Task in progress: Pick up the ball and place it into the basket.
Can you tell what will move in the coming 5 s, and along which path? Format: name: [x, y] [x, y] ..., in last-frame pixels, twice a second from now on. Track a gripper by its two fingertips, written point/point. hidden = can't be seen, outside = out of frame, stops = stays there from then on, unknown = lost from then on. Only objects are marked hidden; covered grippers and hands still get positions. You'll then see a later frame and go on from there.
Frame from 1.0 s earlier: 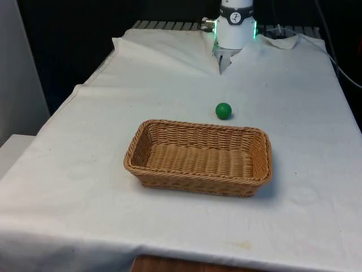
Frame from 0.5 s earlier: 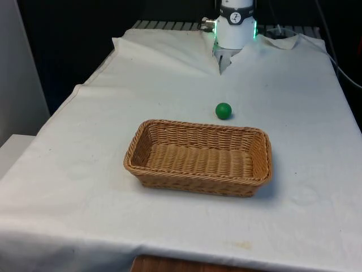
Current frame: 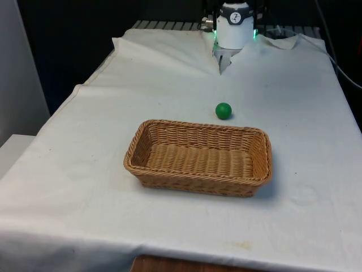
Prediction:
green ball: [223, 111] [223, 111] [223, 111] [223, 111] [223, 111] [221, 111] [220, 111] [219, 111] [223, 95] [225, 79] [224, 77]
black two-finger gripper: [214, 29]/[255, 28] [208, 48]/[245, 49] [209, 69]/[246, 71] [205, 86]/[241, 90] [201, 98]/[234, 102] [204, 104]/[232, 107] [207, 109]/[229, 113] [209, 113]/[228, 116] [213, 98]/[232, 100] [214, 82]/[235, 83] [213, 81]/[234, 82]

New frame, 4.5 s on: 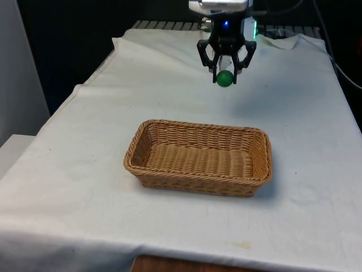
green ball: [225, 79] [224, 77] [223, 75] [223, 81] [229, 104] [230, 127] [224, 139] [221, 146] stops
black two-finger gripper: [214, 82]/[235, 83] [213, 81]/[234, 82] [211, 79]/[233, 81] [212, 85]/[235, 87] [217, 108]/[241, 110] [217, 130]/[242, 133] [210, 141]/[236, 143] [202, 146]/[236, 148] [198, 134]/[242, 137] [200, 112]/[243, 114] [202, 92]/[244, 93]

